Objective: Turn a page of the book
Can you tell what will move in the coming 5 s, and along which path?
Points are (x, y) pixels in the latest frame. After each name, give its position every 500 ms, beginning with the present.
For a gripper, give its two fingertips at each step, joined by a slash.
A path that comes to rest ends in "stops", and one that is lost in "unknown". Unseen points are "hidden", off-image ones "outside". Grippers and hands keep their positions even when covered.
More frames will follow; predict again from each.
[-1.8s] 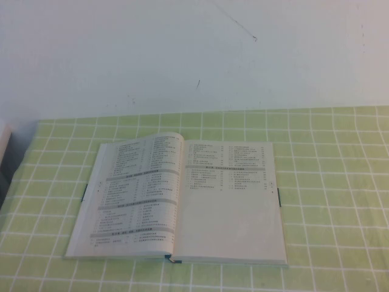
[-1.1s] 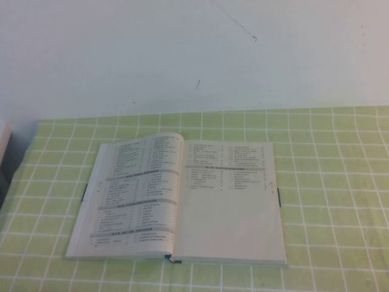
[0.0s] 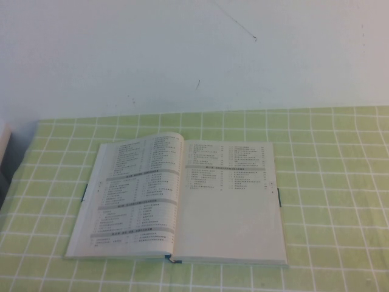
robot's left gripper: outside outside outside outside (46, 192)/(46, 192) (128, 149)/(128, 149) (156, 193)/(156, 193) (157, 205)/(157, 205) (157, 205)/(157, 205) (157, 205)/(157, 205) (172, 215)/(172, 215)
robot's right gripper: outside outside outside outside outside (365, 171)/(371, 169) (282, 197)/(294, 192) (264, 210)/(279, 209) (261, 211)/(276, 210) (264, 208)/(279, 206) (263, 198)/(277, 196)

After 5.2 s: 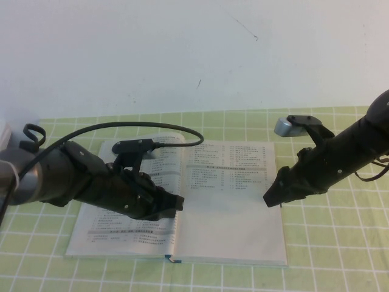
printed book page: (229, 201) (229, 201) (231, 200) (234, 199) (235, 199) (234, 198) (234, 197) (231, 196) (223, 193) (219, 191) (224, 192)
robot's left gripper: (177, 215)/(177, 215) (177, 207)/(177, 207) (168, 216)/(168, 216) (179, 217)/(179, 217) (179, 217)/(179, 217) (179, 217)/(179, 217) (179, 217)/(179, 217) (179, 216)/(179, 216) (192, 183)/(192, 183) (279, 235)/(279, 235) (297, 255)/(297, 255)
robot's right gripper: (266, 202)/(280, 199) (267, 198)/(282, 197) (269, 199)/(283, 198) (273, 207)/(288, 205) (267, 206)/(282, 206) (268, 194)/(283, 194) (262, 189)/(277, 189) (260, 189)/(274, 189) (252, 189)/(266, 191) (233, 169)/(245, 174) (241, 182)/(253, 184)

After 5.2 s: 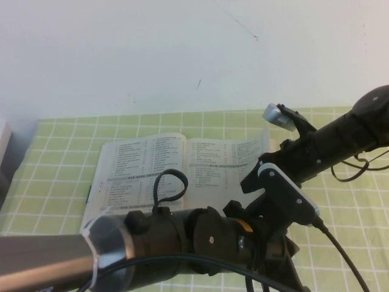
printed book page: (226, 192) (219, 184) (219, 182) (220, 182) (220, 182) (219, 180) (219, 179) (218, 180) (219, 184) (218, 184) (216, 183)
robot's left gripper: (297, 253)/(297, 253) (294, 246)/(294, 246) (282, 245)/(282, 245) outside (279, 287)/(279, 287) (275, 258)/(275, 258) (244, 242)/(244, 242) (235, 235)/(235, 235) (230, 230)/(230, 230) (225, 225)/(225, 225) (234, 215)/(234, 215)
robot's right gripper: (241, 188)/(254, 190) (224, 171)/(233, 176) (223, 172)/(232, 178) (223, 173)/(232, 178) (223, 173)/(232, 178) (222, 170)/(231, 175) (221, 169)/(229, 174) (236, 162)/(244, 165) (265, 174)/(272, 173) (283, 189)/(283, 189) (269, 209)/(269, 209)

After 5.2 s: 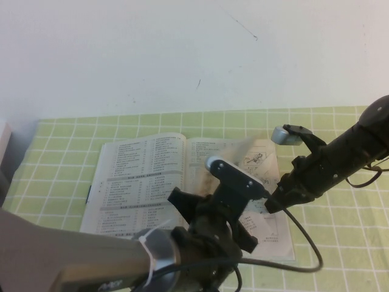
printed book page: (215, 182) (159, 188) (144, 193) stops
robot's left gripper: (221, 208)/(221, 208) (183, 207)/(183, 207) (179, 185)/(180, 185) (200, 152)/(200, 152) (121, 162)/(121, 163) (156, 179)/(156, 179) (164, 181)/(164, 181) (162, 179)/(162, 179) (151, 170)/(151, 170) outside outside
robot's right gripper: (268, 208)/(268, 208) (267, 208)/(267, 208) (273, 181)/(273, 181) (356, 111)/(357, 110) outside outside outside outside stops

